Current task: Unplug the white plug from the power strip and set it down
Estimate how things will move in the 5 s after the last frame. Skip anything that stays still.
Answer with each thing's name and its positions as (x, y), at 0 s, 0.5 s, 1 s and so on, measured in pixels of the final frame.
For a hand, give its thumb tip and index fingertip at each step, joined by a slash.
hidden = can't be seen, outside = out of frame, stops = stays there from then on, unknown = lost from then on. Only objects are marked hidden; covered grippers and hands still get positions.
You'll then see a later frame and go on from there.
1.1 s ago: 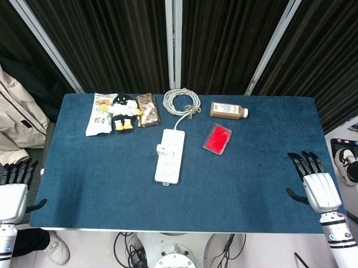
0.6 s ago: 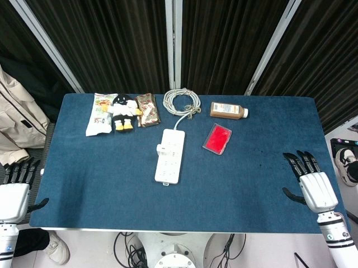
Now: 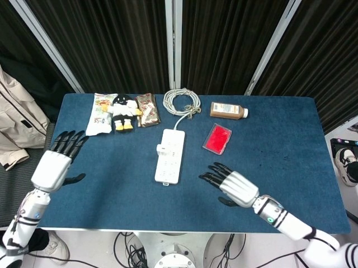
white plug: (163, 150) (163, 150) (163, 150) (163, 150) (163, 150) (163, 149) (161, 145) (160, 144) (157, 140) (148, 141) (137, 146)
left robot hand: (85, 175)/(88, 136) (138, 157)/(156, 127) (156, 156)/(173, 131) (158, 160)/(175, 141) (164, 157)/(175, 147) (166, 155)/(171, 148) (165, 152)/(169, 145) (164, 150)/(168, 143) (159, 146)/(163, 138) (140, 149)/(144, 133) (113, 158)/(116, 130)
right robot hand: (219, 198)/(199, 176) (185, 198)/(164, 178) (179, 194)/(159, 175) (178, 194)/(158, 175) (177, 194)/(158, 174) (177, 194)/(159, 175) (177, 193)/(160, 174) (178, 192)/(160, 173) (179, 191)/(162, 172) (198, 183)/(183, 161) (229, 171)/(218, 144)

